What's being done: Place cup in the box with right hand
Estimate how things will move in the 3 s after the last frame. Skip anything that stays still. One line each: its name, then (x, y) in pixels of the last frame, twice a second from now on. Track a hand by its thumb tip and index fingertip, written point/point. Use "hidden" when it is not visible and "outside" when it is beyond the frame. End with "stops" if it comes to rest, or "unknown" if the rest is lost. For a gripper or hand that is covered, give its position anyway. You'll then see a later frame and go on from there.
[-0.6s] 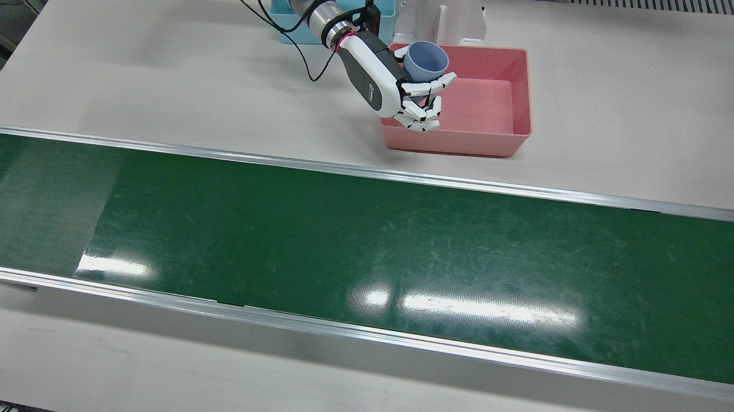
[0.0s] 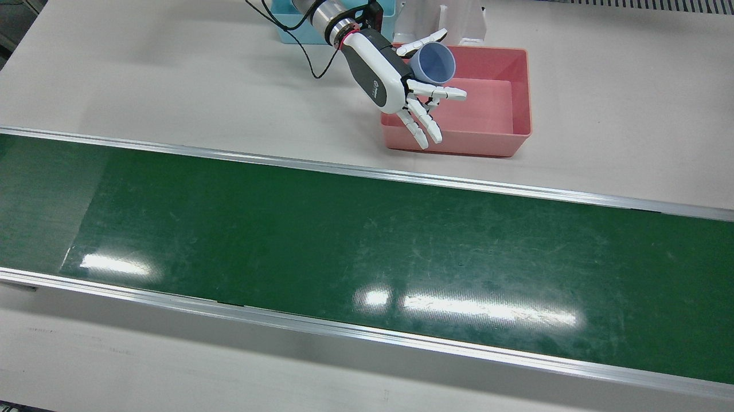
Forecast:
blue cup: (431, 63) (422, 95) (416, 110) (412, 109) stops
robot hand: (445, 32)/(466, 95) (433, 22)/(454, 93) (362, 42)/(363, 109) (236, 89)/(198, 143) (110, 137)/(34, 176) outside outside

